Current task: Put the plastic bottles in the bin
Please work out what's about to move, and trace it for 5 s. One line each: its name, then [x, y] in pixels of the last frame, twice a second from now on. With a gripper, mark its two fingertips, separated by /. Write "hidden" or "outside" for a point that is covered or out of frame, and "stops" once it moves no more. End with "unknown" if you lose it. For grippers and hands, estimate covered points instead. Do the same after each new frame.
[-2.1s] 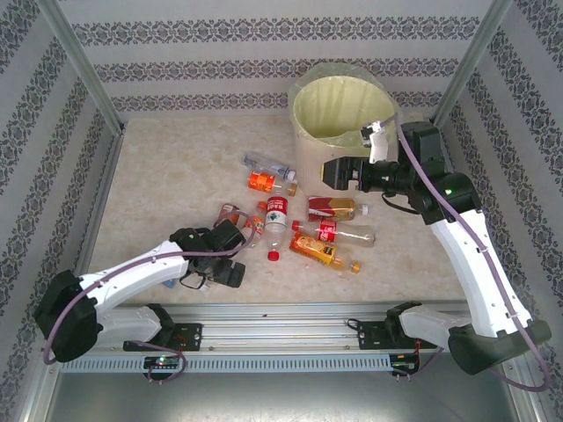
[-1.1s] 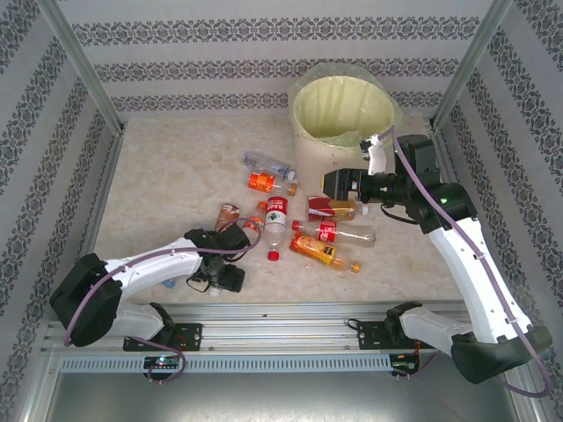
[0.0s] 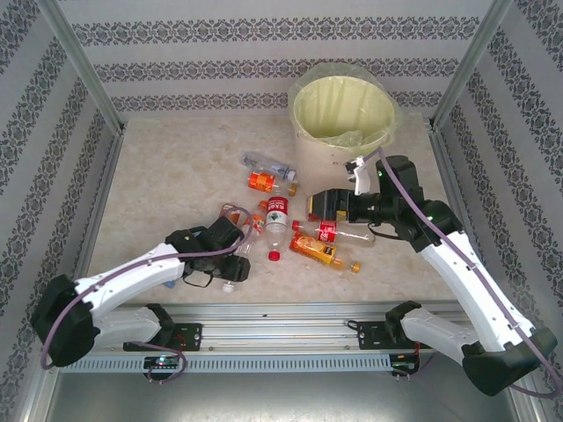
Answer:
clear bottle with white cap: [238, 258] [259, 246] [280, 234] [303, 209] [328, 166] [349, 129] [354, 117] [355, 123] hidden hidden hidden
robot's left gripper: [227, 267]/[245, 270] [272, 250]/[284, 253] [293, 236]/[298, 237] [294, 236]/[301, 237] [276, 209]/[287, 219] [252, 180]/[274, 196] [246, 182]/[271, 198] [248, 188]/[274, 202] [247, 192]/[273, 205] [236, 211]/[265, 221] [229, 225]/[258, 235]
robot's right gripper: [308, 205]/[329, 206] [288, 216]/[303, 216] [282, 215]/[295, 215] [285, 214]/[294, 214] [316, 173]/[325, 174] [346, 101]/[362, 104] [350, 81]/[367, 85] [346, 112]/[363, 115] [341, 115]/[369, 119] [344, 129]/[377, 134] [324, 194]/[349, 192]

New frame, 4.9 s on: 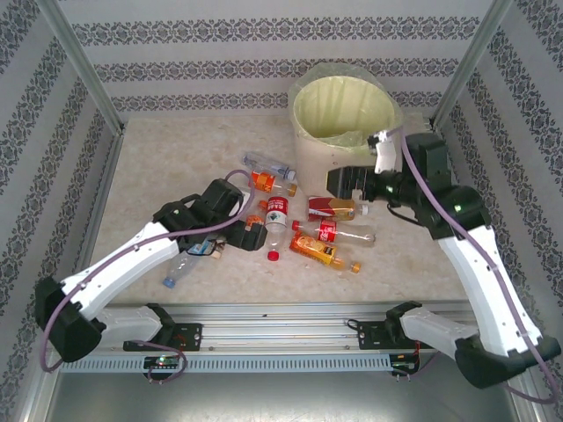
soda bottle with orange cap: [254, 226] [254, 226] [254, 226] [255, 226] [257, 224] [264, 217] [274, 207] [281, 201] [286, 198] [302, 178] [334, 125]
robot's left gripper: [231, 223]/[261, 234] [230, 229]/[254, 238] [236, 231]/[260, 241] [237, 236]/[260, 247] [239, 238]/[257, 246] [241, 225]/[258, 231] [264, 227]/[277, 231] [277, 224]/[287, 227] [281, 225]/[291, 229] [274, 211]/[292, 218] [263, 171]/[283, 180]
robot's right gripper: [327, 177]/[354, 176] [315, 212]/[340, 211] [315, 212]/[340, 210] [316, 211]/[341, 210] [316, 211]/[341, 210] [313, 206]/[336, 207] [293, 200]/[312, 206] [280, 197]/[296, 204] [281, 195]/[291, 200] [298, 175]/[308, 178] [327, 117]/[340, 118]

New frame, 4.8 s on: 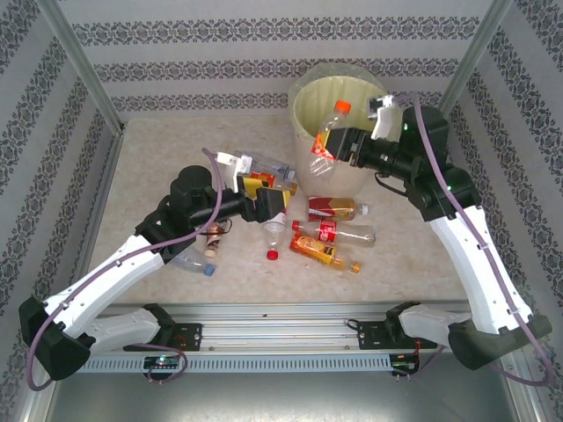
soda bottle with orange cap: [328, 141] [346, 94] [340, 107] [334, 132] [333, 142] stops
robot's left gripper: [269, 183]/[288, 191] [244, 162]/[268, 173] [216, 174]/[246, 186] [211, 181]/[242, 194] [214, 183]/[244, 197] [220, 189]/[250, 202] [231, 202]/[261, 211] [234, 222]/[266, 223] [208, 222]/[238, 220] [205, 232]/[232, 231] [207, 240]/[230, 240]
robot's right gripper: [323, 137]/[335, 139] [337, 89]/[354, 91] [332, 92]/[349, 94] [323, 109]/[346, 113] [328, 105]/[355, 109] [332, 131]/[363, 131] [329, 194]/[355, 190] [324, 205]/[347, 205] [323, 209]/[344, 209] stops

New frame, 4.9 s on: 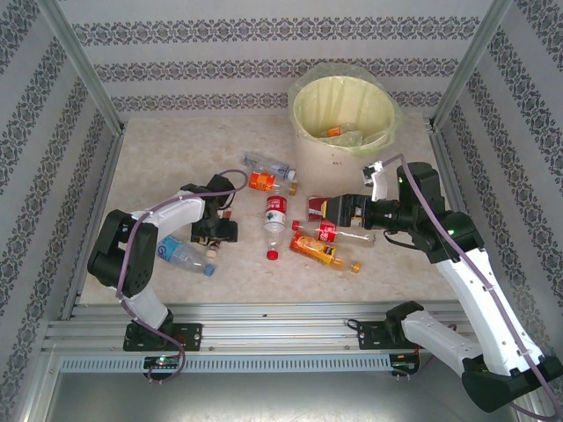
brown coffee bottle: [218, 229] [220, 229] [237, 217] [259, 201] [271, 195] [278, 197] [301, 181] [338, 133] [354, 98] [348, 102] [341, 122]
robot's left gripper: [206, 239]/[230, 238] [211, 242]/[227, 242] [227, 227]/[239, 226] [259, 214]/[267, 213] [279, 218]/[284, 218] [282, 216]/[288, 217] [273, 201]/[285, 204] [263, 183]/[276, 190] [243, 168]/[259, 178] [234, 168]/[254, 178] [232, 179]/[255, 186]
robot's right gripper: [322, 208]/[344, 209] [322, 209]/[344, 210] [315, 206]/[335, 210] [282, 201]/[299, 206] [267, 190]/[280, 194] [270, 190]/[279, 193] [291, 175]/[302, 176] [333, 124]/[349, 125] [346, 82]/[364, 85] [334, 101]/[352, 102] [327, 108]/[353, 110]

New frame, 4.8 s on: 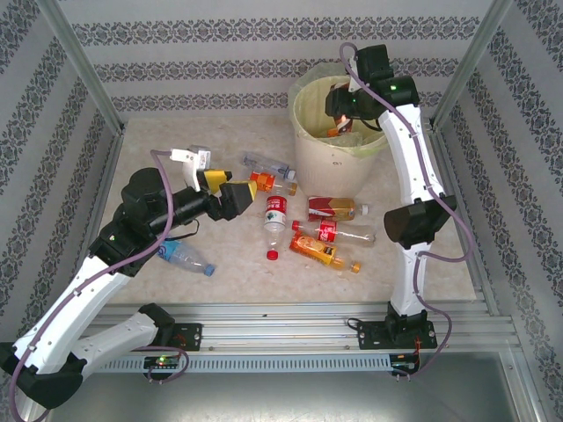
brown coffee bottle: [343, 110] [339, 141] stops
water bottle with red and white label: [275, 221] [275, 221] [275, 221] [275, 221] [275, 221] [275, 221] [274, 218] [274, 212] [278, 205] [283, 206] [289, 203]
robot's left gripper: [232, 174]/[254, 182] [230, 185]/[254, 192] [231, 201]/[259, 204] [236, 222]/[265, 220] [248, 229]/[276, 227] [257, 236]/[284, 234] [266, 237]/[285, 235] [267, 229]/[281, 228] [272, 225]/[284, 225] [280, 226]/[290, 226] [279, 225]/[295, 227]
robot's right gripper: [331, 107]/[352, 108] [329, 104]/[358, 106] [337, 125]/[370, 127] [346, 174]/[375, 180] [342, 192]/[370, 198] [339, 196]/[365, 203] [339, 198]/[365, 205] [324, 204]/[347, 210] [288, 199]/[306, 207] [276, 191]/[291, 199] [280, 191]/[291, 197]

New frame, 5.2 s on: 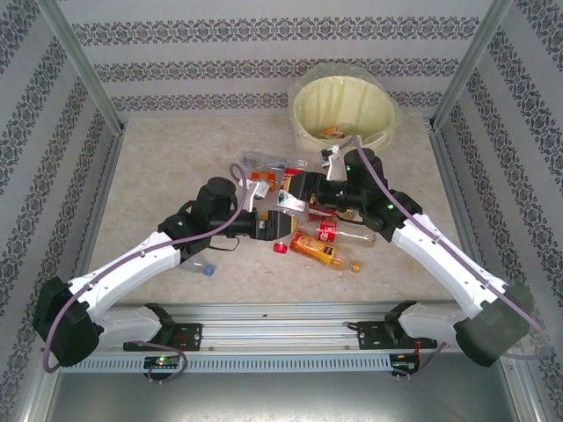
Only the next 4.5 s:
water bottle with red and white label: [291, 201] [321, 157] [351, 112] [364, 97] [360, 102] [347, 121] [345, 135] [347, 142] stops
robot's left gripper: [278, 220]/[296, 222] [275, 187]/[294, 192] [247, 164]/[270, 175] [239, 167]/[264, 178] [231, 177]/[257, 187] [232, 182]/[258, 191] [233, 186]/[260, 195] [234, 188]/[261, 197] [239, 191]/[269, 194] [232, 193]/[258, 177]
robot's right gripper: [286, 186]/[297, 191] [311, 154]/[323, 157] [346, 96]/[364, 98] [357, 74]/[376, 76] [353, 85]/[370, 86] [334, 108]/[354, 110] [332, 103]/[361, 106] [344, 102]/[378, 105] [344, 161]/[371, 164] [340, 192]/[364, 194]

